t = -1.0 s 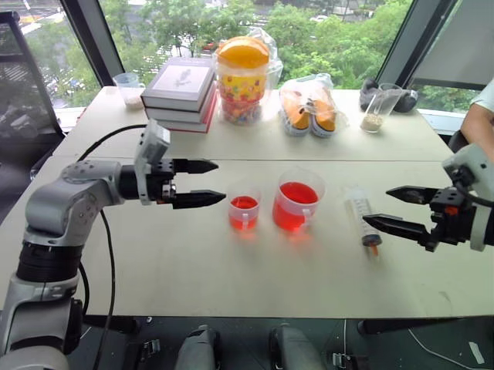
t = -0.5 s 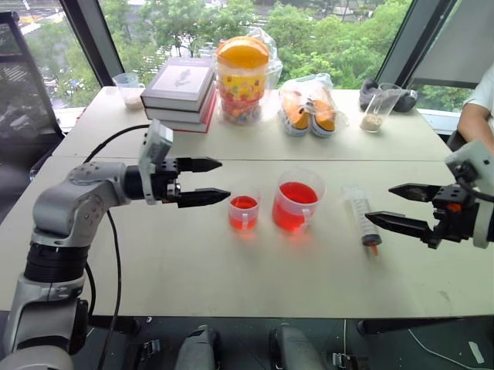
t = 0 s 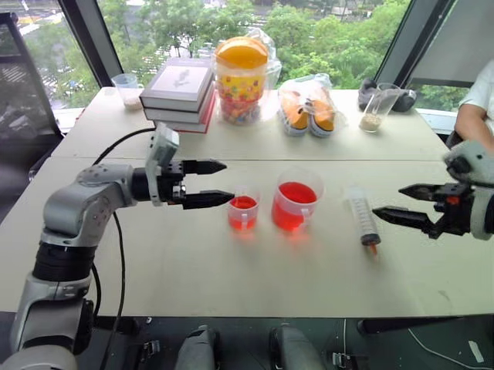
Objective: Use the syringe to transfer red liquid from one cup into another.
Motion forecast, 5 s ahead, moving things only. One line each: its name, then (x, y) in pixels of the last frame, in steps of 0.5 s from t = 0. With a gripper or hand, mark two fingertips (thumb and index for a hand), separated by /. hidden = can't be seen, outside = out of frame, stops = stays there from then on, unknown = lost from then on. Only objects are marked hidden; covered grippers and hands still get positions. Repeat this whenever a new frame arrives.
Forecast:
clear plastic syringe with orange tip: (364, 219) (364, 219) (372, 212) (381, 204) (338, 117) (311, 152) (304, 163) (304, 166) (306, 166) (308, 160) (310, 156)
left gripper: (227, 166)/(235, 196) (239, 167)/(247, 197) (234, 164)/(244, 195) (228, 159)/(239, 190) (239, 145)/(247, 176) (262, 124)/(267, 156) (302, 130)/(303, 163) (320, 136)/(322, 162) (322, 139)/(323, 143) (326, 128)/(326, 132) (329, 121)/(330, 125)
right gripper: (371, 210)/(398, 190) (357, 198)/(364, 193) (354, 198)/(360, 193) (353, 193)/(360, 187) (317, 103)/(340, 96) (294, 137)/(319, 131) (286, 153)/(311, 145) (286, 157)/(311, 148) (287, 156)/(312, 148) stops
human hand: outside outside outside outside outside (491, 151)/(483, 160) (492, 140)/(489, 151) (492, 136)/(489, 146) (492, 132)/(489, 143) (475, 123)/(478, 134) (469, 122)/(474, 131)

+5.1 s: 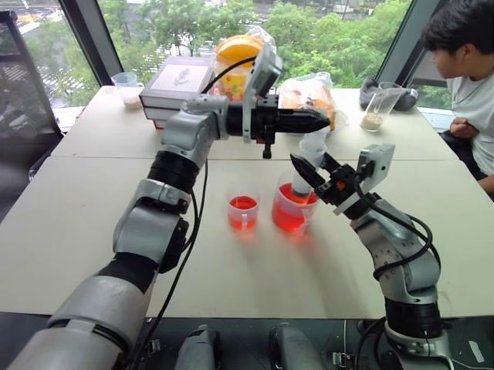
clear plastic syringe with orange tip: (310, 156) (309, 150) (293, 100) (249, 145) (249, 156) (250, 159) (241, 160) (245, 160) (267, 137) (332, 102) (370, 179)
left gripper: (330, 120)/(330, 123) (306, 106)/(312, 140) (230, 97)/(240, 125) (208, 91)/(221, 119) (243, 86)/(251, 115) (259, 113)/(259, 117) (249, 116)/(249, 121) (242, 116)/(243, 125) (217, 110)/(222, 137) (218, 148)/(222, 175) (227, 159)/(232, 189)
right gripper: (290, 153)/(315, 146) (289, 149)/(315, 140) (270, 92)/(300, 85) (229, 142)/(253, 133) (228, 156)/(252, 146) (230, 157)/(254, 147) (220, 152)/(245, 142) (224, 150)/(249, 139) (248, 122)/(274, 115) (313, 84)/(336, 78) (350, 167)/(361, 162)
human hand: (468, 122)/(474, 131) (479, 128)/(483, 136) (487, 141)/(490, 149) outside outside outside outside outside outside outside outside

